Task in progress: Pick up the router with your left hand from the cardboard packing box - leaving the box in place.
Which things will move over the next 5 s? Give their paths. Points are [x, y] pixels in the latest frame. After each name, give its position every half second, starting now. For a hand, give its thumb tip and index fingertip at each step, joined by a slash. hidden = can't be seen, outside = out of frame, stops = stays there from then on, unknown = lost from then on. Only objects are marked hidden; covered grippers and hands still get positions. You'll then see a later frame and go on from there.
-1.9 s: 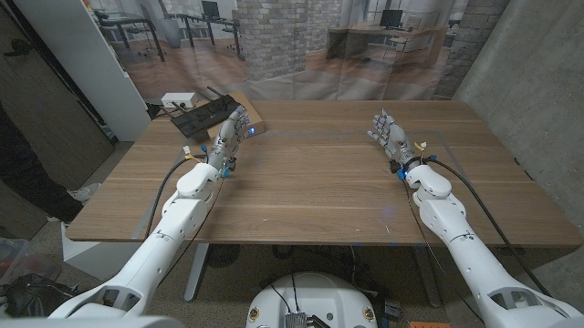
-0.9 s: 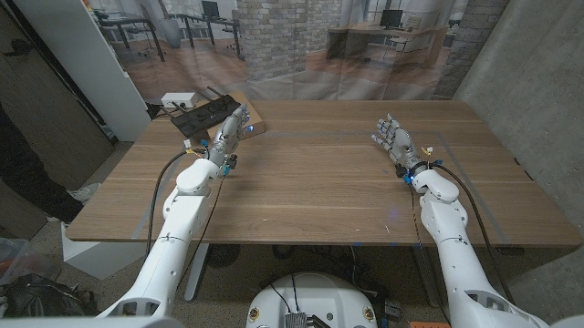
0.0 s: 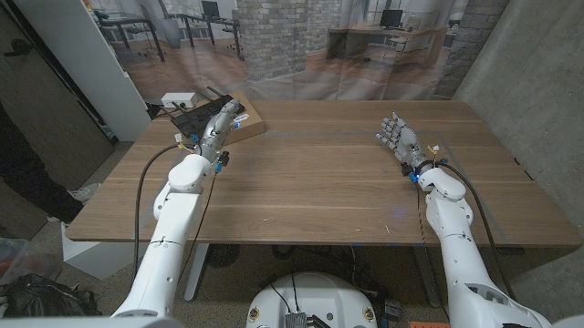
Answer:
left robot hand: [234, 100]/[241, 106] [224, 97]/[230, 101] [214, 93]/[220, 96] [206, 90]/[213, 94] [198, 89]/[205, 94] [186, 88]/[193, 94] [178, 89]/[183, 97] [168, 88]/[173, 102] [159, 95]/[166, 108] [150, 102]/[159, 114] [143, 109]/[153, 121]
right robot hand: [393, 113]/[385, 118] [394, 112]/[386, 118] [395, 112]/[386, 118] [395, 112]/[386, 118] [395, 112]/[386, 118] [395, 112]/[386, 118] [395, 112]/[387, 118] [397, 111]/[389, 118] [399, 108]/[391, 114] [401, 105]/[393, 111] [403, 102]/[394, 108]

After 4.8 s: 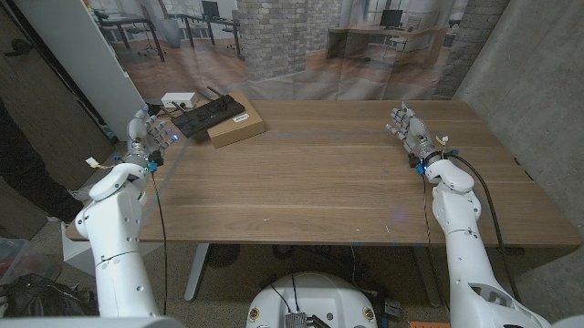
left robot hand: [145, 107]/[154, 118] [140, 114]/[152, 125] [137, 121]/[155, 131] [136, 127]/[158, 134] [141, 135]/[166, 138] [147, 143]/[172, 145] [147, 141]/[172, 144] [146, 136]/[171, 141] [147, 132]/[172, 138] [150, 127]/[175, 134] [154, 124]/[178, 132]
right robot hand: [402, 103]/[394, 109] [403, 100]/[395, 107] [404, 97]/[396, 105] [403, 96]/[396, 104] [401, 94]/[394, 102] stops

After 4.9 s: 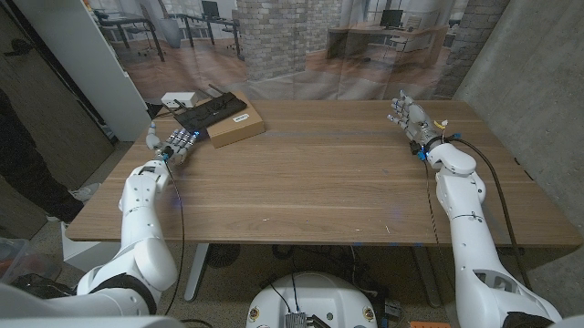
left robot hand: [152, 123]/[177, 131] [159, 128]/[183, 137] [155, 120]/[179, 133] [151, 113]/[178, 125] [158, 118]/[181, 130] [161, 113]/[182, 128] [165, 108]/[182, 125] [167, 109]/[181, 126] stops
right robot hand: [401, 91]/[394, 100] [405, 89]/[398, 98] [410, 90]/[401, 99] [412, 91]/[404, 100] [412, 88]/[404, 97] [413, 89]/[404, 97] [417, 89]/[407, 99] [420, 89]/[410, 99] stops

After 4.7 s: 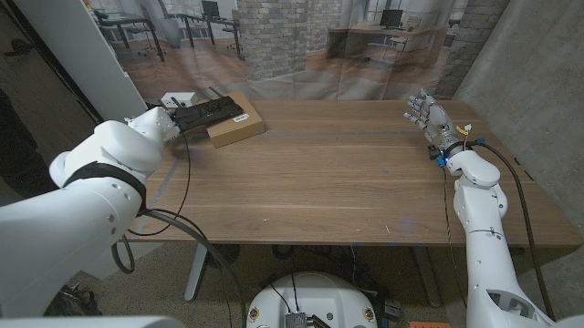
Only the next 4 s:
black router with antennas: [205, 113] [204, 108] [202, 103] [201, 97] [203, 90] [204, 83] [206, 76] [207, 67] [208, 60]
left robot hand: [172, 111]/[177, 128] [172, 105]/[177, 120] [172, 98]/[177, 112] [172, 92]/[177, 104] [172, 83]/[177, 97] [172, 74]/[177, 89] [172, 65]/[176, 82] [172, 56]/[174, 73] [170, 46]/[172, 66]

